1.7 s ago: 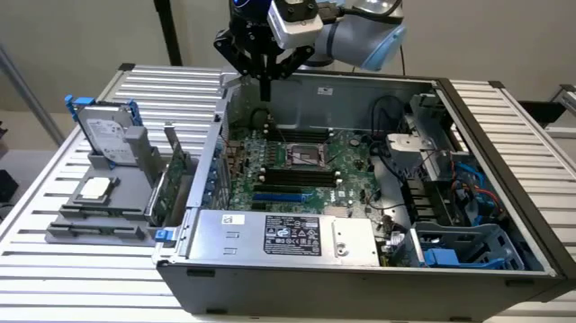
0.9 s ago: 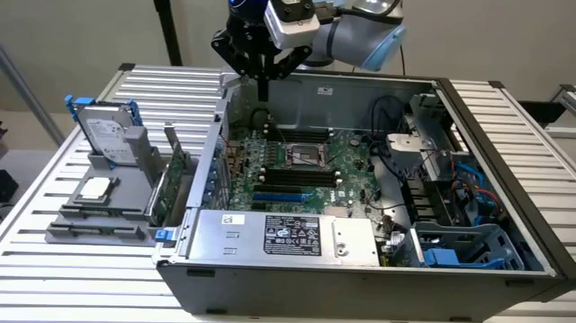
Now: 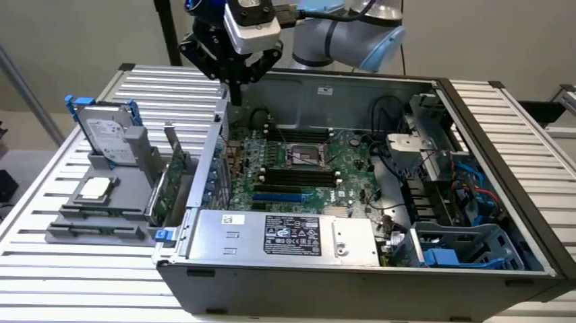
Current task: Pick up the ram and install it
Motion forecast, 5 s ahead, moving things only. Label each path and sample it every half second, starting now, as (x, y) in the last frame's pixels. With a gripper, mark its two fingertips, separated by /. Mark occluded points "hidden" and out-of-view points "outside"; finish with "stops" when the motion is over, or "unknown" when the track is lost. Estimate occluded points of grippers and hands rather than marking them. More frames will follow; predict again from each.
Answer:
gripper: (242, 101)/(242, 101) (225, 104)/(225, 104) (209, 106)/(209, 106) (191, 109)/(191, 109) (174, 112)/(174, 112) (156, 115)/(156, 115) (139, 118)/(139, 118) (122, 121)/(122, 121) (105, 124)/(105, 124) (89, 127)/(89, 127) (73, 130)/(73, 130)

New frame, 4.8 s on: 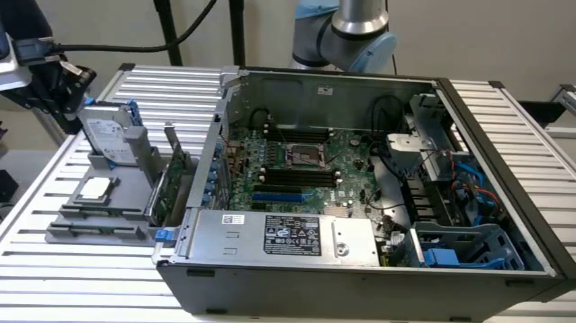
gripper: (79, 129)/(79, 129) (65, 132)/(65, 132) (63, 137)/(63, 137) (63, 139)/(63, 139) (63, 139)/(63, 139) (63, 139)/(63, 139) stops

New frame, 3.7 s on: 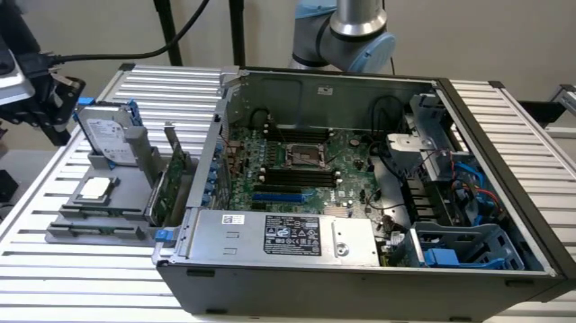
gripper: (64, 141)/(64, 141) (64, 142)/(64, 142) (64, 143)/(64, 143) (65, 144)/(65, 144) (65, 145)/(65, 145) (65, 146)/(65, 146) (65, 147)/(65, 147) (66, 149)/(66, 149) stops

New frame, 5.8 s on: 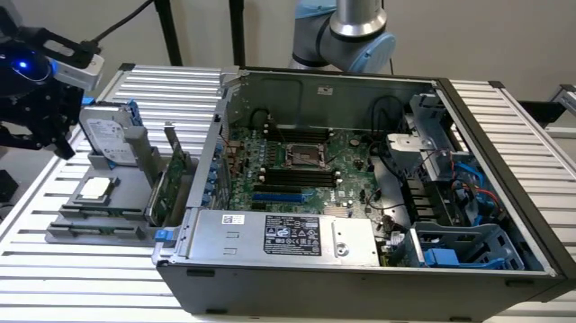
gripper: (66, 155)/(66, 155) (66, 156)/(66, 156) (67, 159)/(67, 159) (66, 163)/(66, 163) (63, 172)/(63, 172) (61, 182)/(61, 182) (63, 186)/(63, 186) (79, 164)/(41, 211) (82, 169)/(46, 216) (85, 173)/(52, 220) (87, 177)/(56, 224)

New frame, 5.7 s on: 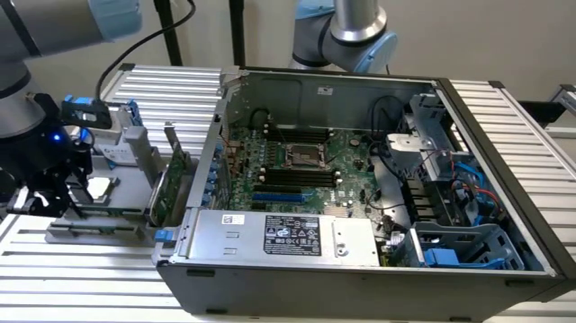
gripper: (90, 182)/(61, 229) (92, 186)/(64, 232) (94, 189)/(68, 236) (96, 193)/(71, 239) (98, 196)/(74, 242) (100, 199)/(77, 245) (102, 202)/(80, 248) stops

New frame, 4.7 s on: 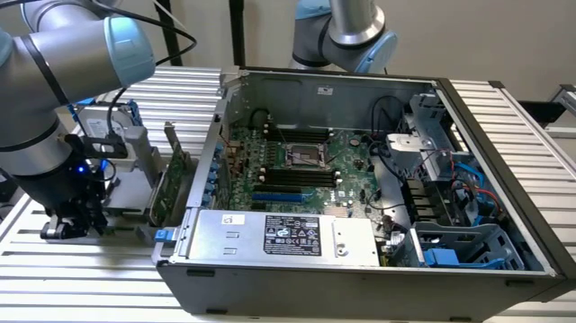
green RAM stick: (94, 230) (94, 230) (94, 229) (94, 229) (94, 229) (94, 229) (94, 229) (92, 226) (88, 222) (83, 216) (77, 210)
gripper: (104, 205)/(82, 250) (104, 205)/(82, 250) (97, 230)/(97, 230) (97, 230)/(97, 230) (97, 230)/(97, 230) (96, 230)/(96, 230) (97, 230)/(97, 230) (95, 229)/(95, 229) (93, 226)/(93, 226) (89, 220)/(89, 220) (84, 213)/(84, 213)

